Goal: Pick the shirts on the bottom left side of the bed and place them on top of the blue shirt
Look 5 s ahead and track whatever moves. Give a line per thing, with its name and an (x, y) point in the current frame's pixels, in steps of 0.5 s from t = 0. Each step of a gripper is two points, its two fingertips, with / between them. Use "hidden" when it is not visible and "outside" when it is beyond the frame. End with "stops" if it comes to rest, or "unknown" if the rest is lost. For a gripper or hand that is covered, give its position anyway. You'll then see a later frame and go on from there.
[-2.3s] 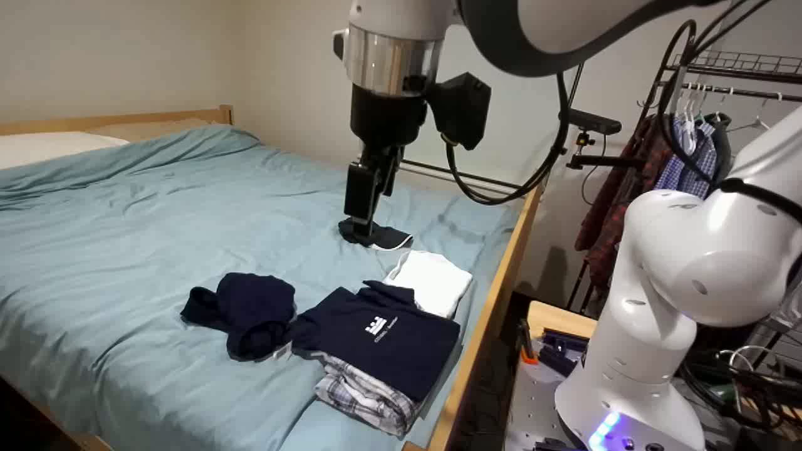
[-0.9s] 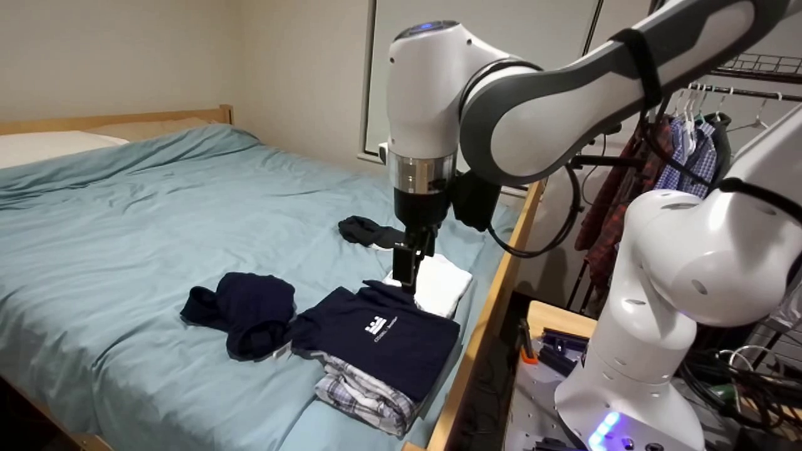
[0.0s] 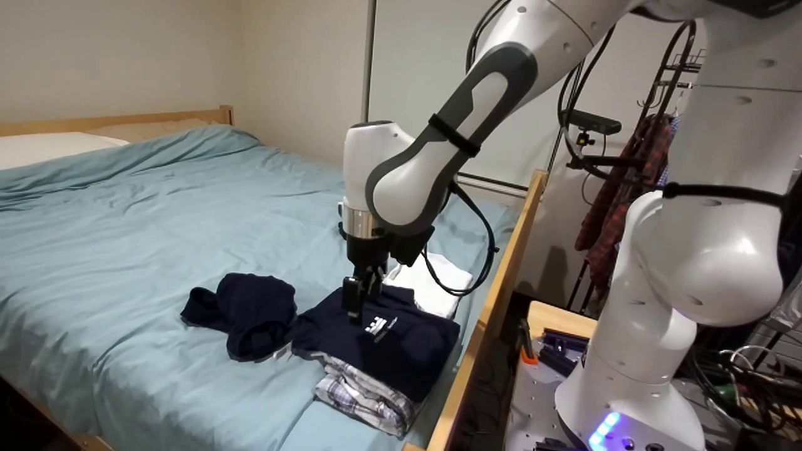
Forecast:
gripper: (375, 297)/(356, 323) (366, 316)/(346, 344) (353, 340)/(332, 373) (351, 335)/(328, 369) (344, 339)/(321, 374) (345, 336)/(318, 370) (354, 333)/(327, 368) (361, 332)/(336, 368) (365, 332)/(341, 366) (363, 336)/(342, 366) (346, 349)/(337, 360)

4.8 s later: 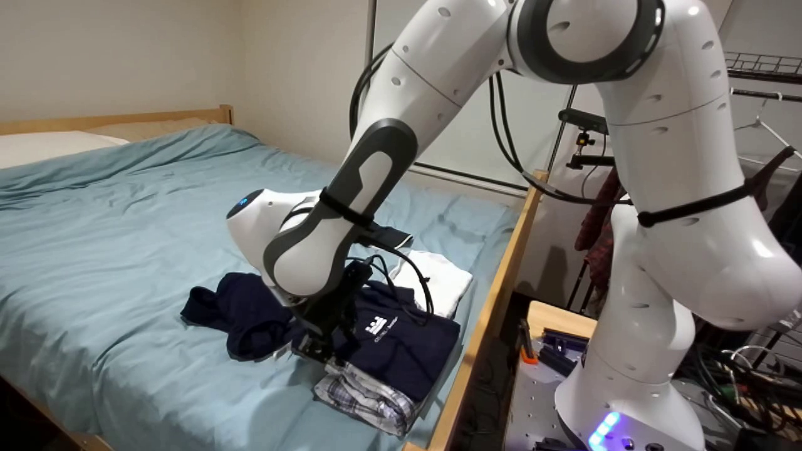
navy shirt with white logo: (378, 336) (378, 336) (377, 337) (377, 337) (377, 337) (377, 337) (379, 336) (381, 336) (379, 336) (374, 333) (356, 317)
grey plaid shirt: (372, 381) (372, 381) (372, 381) (372, 381) (372, 381) (372, 381) (372, 379) (372, 377) (372, 375) (366, 368) (340, 342)
gripper: (355, 344)/(341, 363) (333, 354)/(332, 356) (329, 355)/(326, 358) (326, 350)/(308, 368) (322, 344)/(289, 375) (342, 343)/(311, 376) (350, 342)/(320, 376) (356, 339)/(327, 371) (356, 342)/(334, 368) (350, 348)/(340, 360) (343, 327)/(334, 334)

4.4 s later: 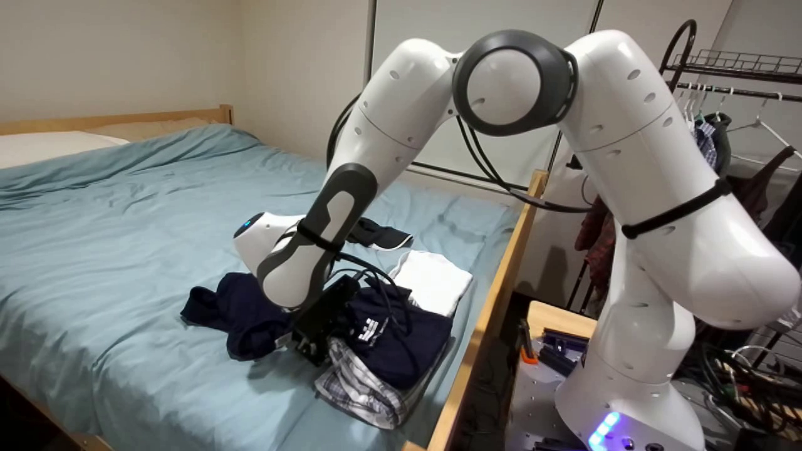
navy shirt with white logo: (377, 336) (360, 320) (342, 304) (309, 290) (275, 284) (251, 293) (246, 295) stops
grey plaid shirt: (371, 373) (345, 347) (319, 322) (292, 306) (265, 301) (248, 314) stops
gripper: (351, 347)/(339, 361) (345, 337)/(337, 345) (330, 271)/(320, 276) (300, 242)/(292, 247) (248, 248)/(239, 253) (224, 291)/(205, 307) (215, 292)/(181, 321) (196, 291)/(163, 324) (227, 220)/(195, 252) (264, 210)/(231, 236) (288, 256)/(256, 281)

